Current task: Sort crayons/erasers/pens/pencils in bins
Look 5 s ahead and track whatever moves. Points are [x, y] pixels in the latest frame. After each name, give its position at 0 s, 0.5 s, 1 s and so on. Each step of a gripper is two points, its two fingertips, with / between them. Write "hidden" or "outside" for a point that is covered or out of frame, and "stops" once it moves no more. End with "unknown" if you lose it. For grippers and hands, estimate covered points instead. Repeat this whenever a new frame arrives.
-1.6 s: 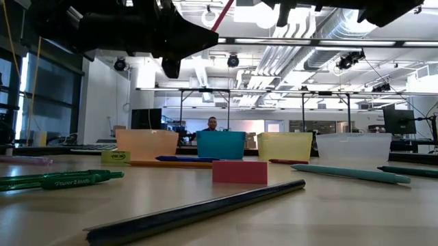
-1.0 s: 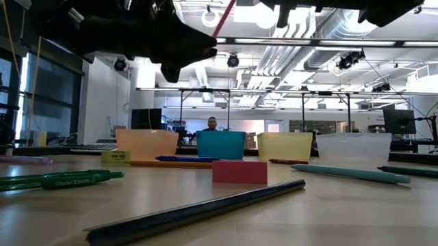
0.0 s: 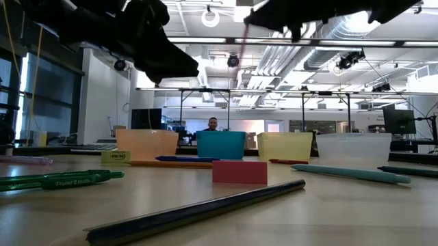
pink pencil: [244, 42] [278, 67] [312, 93] hidden hidden hidden hidden hidden hidden hidden hidden
robot's left gripper: [198, 73]/[198, 67] [198, 72]/[198, 67] [198, 72]/[198, 67] [198, 73]/[198, 67] [198, 73]/[198, 67] [198, 73]/[198, 67] [198, 73]/[198, 67] [198, 73]/[198, 67] [198, 73]/[198, 69] [199, 79]/[199, 79] [190, 90]/[190, 90]
robot's right gripper: [245, 23]/[245, 23] [288, 72]/[288, 72] [305, 80]/[305, 80] [319, 107]/[319, 107] [328, 120]/[328, 120] [331, 130]/[331, 130] [330, 133]/[330, 132] [328, 134]/[328, 133] [328, 129]/[331, 127] [295, 89]/[295, 89] [256, 74]/[256, 74]

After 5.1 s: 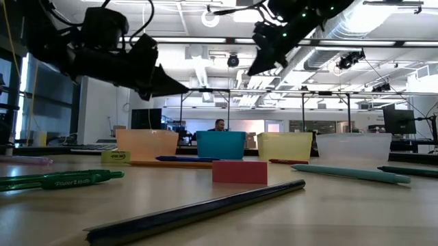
red crayon: [289, 162] [289, 162] [289, 162] [289, 162] [289, 162] [289, 162] [288, 162] [276, 150] [225, 89] [214, 51] [214, 28]
robot's left gripper: [187, 90]/[187, 90] [185, 92]/[185, 92] [184, 99]/[184, 99] [181, 107]/[181, 107] [181, 107]/[181, 107] [181, 108]/[181, 108] [178, 111]/[178, 111] [178, 110]/[178, 109] [191, 65]/[189, 53] [202, 42]/[201, 27] [205, 31]/[203, 16]
robot's right gripper: [248, 75]/[248, 75] [205, 80]/[205, 80] [197, 80]/[197, 80] [241, 88]/[241, 88] [283, 114]/[283, 114] [289, 154]/[293, 153] [293, 168]/[297, 167] [288, 162]/[288, 161] [227, 89]/[227, 89] [216, 51]/[216, 51] [214, 30]/[214, 31]

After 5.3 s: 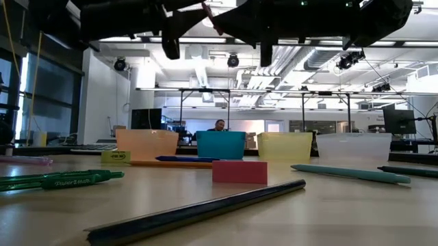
red crayon: [212, 19] [214, 18] [211, 23] [185, 64] [158, 105] hidden hidden hidden hidden hidden hidden
robot's left gripper: [210, 11]/outside [210, 5]/[210, 4] [208, 15]/[208, 14] [171, 57]/[171, 57] [151, 102]/[152, 102] [159, 128]/[159, 128] [157, 141]/[157, 141] [152, 130]/[154, 131] [131, 98]/[131, 98] [99, 104]/[99, 104] [57, 152]/[52, 152]
robot's right gripper: [214, 23]/[214, 23] [213, 19]/[214, 20] [214, 37]/[220, 49] [220, 65]/[225, 70] [225, 76]/[225, 77] [227, 80]/[227, 80] stops

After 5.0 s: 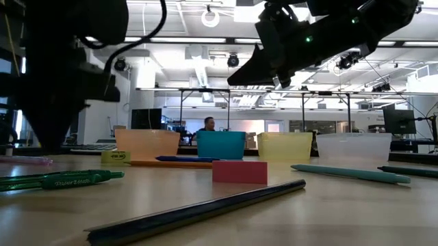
light purple pen: [23, 161] [23, 161] [23, 161] [23, 159] [29, 162] [26, 163] [23, 163] [29, 160] [57, 136] [99, 98] [157, 52]
robot's left gripper: [57, 152]/[52, 152] [65, 159]/[49, 163] [54, 163]/[43, 166] [50, 165]/[47, 166] [71, 150]/[71, 150] [66, 153]/[56, 154] [63, 166]/[50, 169] [53, 167]/[53, 167] [103, 139]/[103, 139] [145, 54]/[145, 54] outside
robot's right gripper: [228, 82]/[228, 82] [228, 80]/[228, 80] [228, 79]/[228, 79] [228, 79]/[228, 79] [228, 80]/[228, 80] [228, 80]/[228, 80] [228, 80]/[228, 80] [228, 80]/[228, 80] [234, 91]/[234, 91] [249, 101]/[249, 101] [212, 33]/[215, 46]

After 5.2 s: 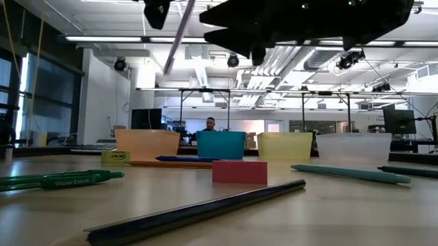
light purple pen: [180, 33] [184, 38] [189, 42] [199, 52] [232, 70] [272, 96] [281, 125] [279, 136] hidden hidden hidden
robot's left gripper: outside outside outside outside [184, 28]/[184, 28] [171, 54]/[171, 54] [168, 60]/[168, 60] [168, 63]/[168, 62] [168, 60]/[168, 60] [169, 61]/[169, 61] [168, 64]/[168, 64]
robot's right gripper: [200, 18]/[204, 36] [181, 14]/[187, 30] [183, 26]/[184, 28] [187, 45]/[188, 46] [231, 70]/[232, 70] [269, 98]/[269, 98] [282, 134]/[283, 134] [276, 137]/[277, 138] [275, 135]/[277, 135] [269, 132]/[272, 133] [228, 90]/[228, 90]

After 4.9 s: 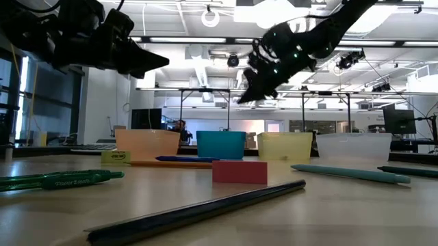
robot's left gripper: [168, 61]/[168, 61] [167, 69]/[167, 69] [168, 71]/[168, 71] [170, 67]/[170, 67] [170, 68]/[170, 68] [170, 68]/[170, 68] [166, 82]/[166, 82] [159, 108]/[158, 107] [157, 112]/[156, 110] [128, 125]/[129, 121] [126, 146]/[129, 146]
robot's right gripper: [236, 102]/[237, 102] [219, 75]/[219, 75] [233, 80]/[233, 80] [232, 87]/[232, 87] [233, 99]/[233, 99] [246, 107]/[246, 107] [267, 113]/[267, 113] [272, 123]/[272, 123] [268, 119]/[268, 119] stops

